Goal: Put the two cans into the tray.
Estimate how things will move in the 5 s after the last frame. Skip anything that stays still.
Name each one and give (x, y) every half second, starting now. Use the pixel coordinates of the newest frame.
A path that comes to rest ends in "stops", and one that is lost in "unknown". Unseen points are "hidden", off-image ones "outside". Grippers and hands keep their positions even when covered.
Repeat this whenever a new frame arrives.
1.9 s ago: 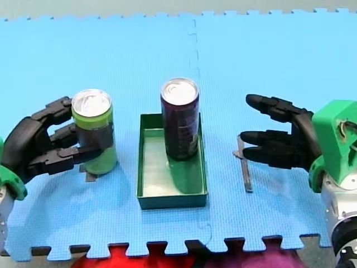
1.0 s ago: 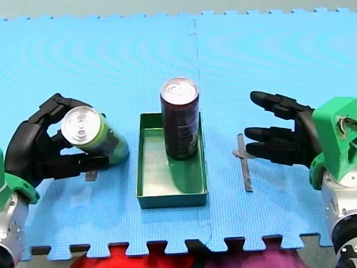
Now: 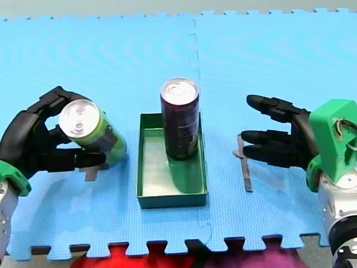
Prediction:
green drink can: (93, 133) (95, 138) (91, 133) (91, 90) (99, 74) (107, 82) (108, 83) (116, 87) (132, 98) (140, 109) (141, 119)
robot's left hand: (106, 127) (107, 133) (105, 129) (107, 95) (119, 76) (124, 80) (124, 81) (135, 86) (155, 99) (160, 109) (159, 119)
robot's right hand: (239, 140) (236, 141) (234, 144) (234, 147) (231, 149) stops

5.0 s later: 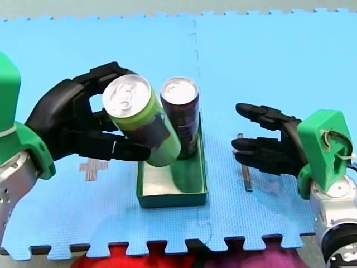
green drink can: (141, 119) (139, 125) (138, 128) (140, 132) (145, 136) (146, 139) (148, 142) (151, 143) (156, 149) (156, 154) (156, 158)
robot's left hand: (159, 120) (156, 125) (154, 128) (157, 132) (161, 135) (161, 139) (160, 139) (164, 141) (172, 147) (171, 151) (169, 157)

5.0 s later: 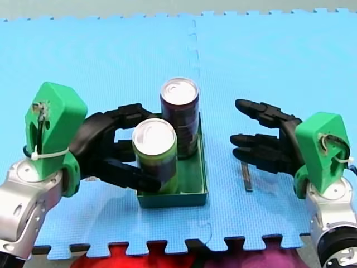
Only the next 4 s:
robot's left hand: (169, 157) (168, 160) (165, 162) (157, 161) (140, 160) (131, 158) (97, 145) (75, 148) (68, 152)

